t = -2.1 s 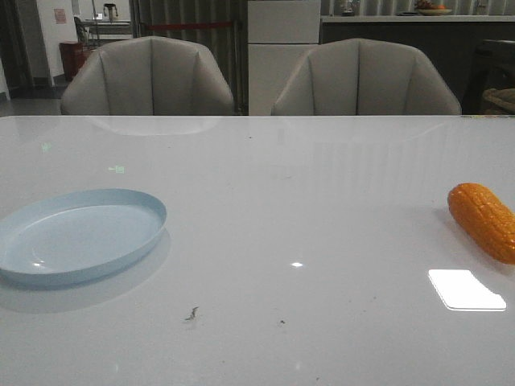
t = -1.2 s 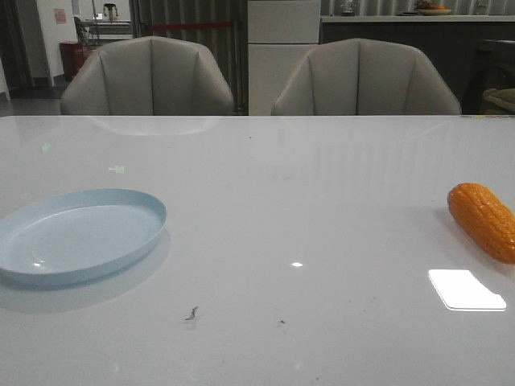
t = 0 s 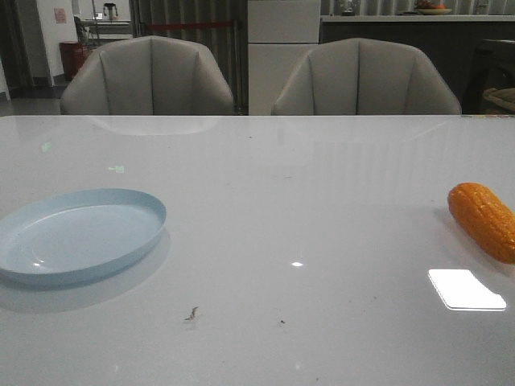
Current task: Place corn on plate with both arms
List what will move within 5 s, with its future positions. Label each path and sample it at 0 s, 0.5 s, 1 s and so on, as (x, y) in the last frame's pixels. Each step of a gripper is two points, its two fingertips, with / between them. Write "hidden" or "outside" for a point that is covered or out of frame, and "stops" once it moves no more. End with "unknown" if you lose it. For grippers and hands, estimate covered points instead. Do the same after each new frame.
light blue plate: (77, 236) (77, 236) (77, 236) (77, 236) (77, 236) (77, 236) (78, 235) (91, 209) (171, 113) (263, 154) (286, 234)
robot's left gripper: outside outside outside outside outside outside/(4, 246) outside outside/(11, 220) (97, 110)/(106, 105) (200, 149)/(209, 145) (209, 230)/(219, 229)

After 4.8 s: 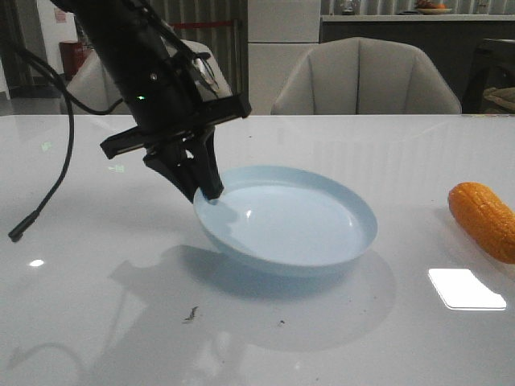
light blue plate: (286, 220) (286, 255) stops
orange corn cob: (488, 223) (488, 223) (488, 223) (488, 223) (488, 223) (488, 223) (488, 223) (488, 223) (489, 221) (415, 222) (320, 226)
robot's left gripper: (208, 206)/(218, 203) (195, 235)/(221, 234) (197, 86)/(228, 88) outside outside outside outside stops
robot's right gripper: outside outside outside outside outside outside outside (466, 194)/outside (472, 210)/(513, 212) (411, 134)/(447, 133) (266, 166)/(302, 158)

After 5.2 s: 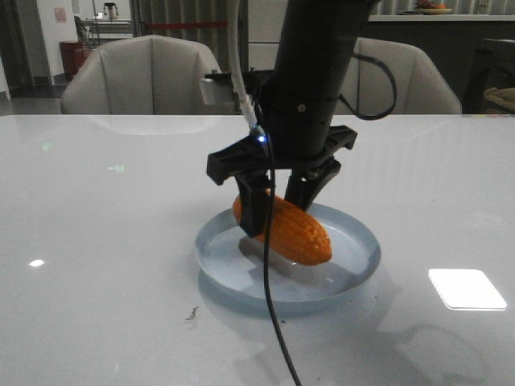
orange corn cob: (282, 228) (284, 240) stops
robot's right gripper: (249, 216)/(285, 205) (248, 235)/(292, 219) (282, 4)/(333, 5) outside outside outside stops

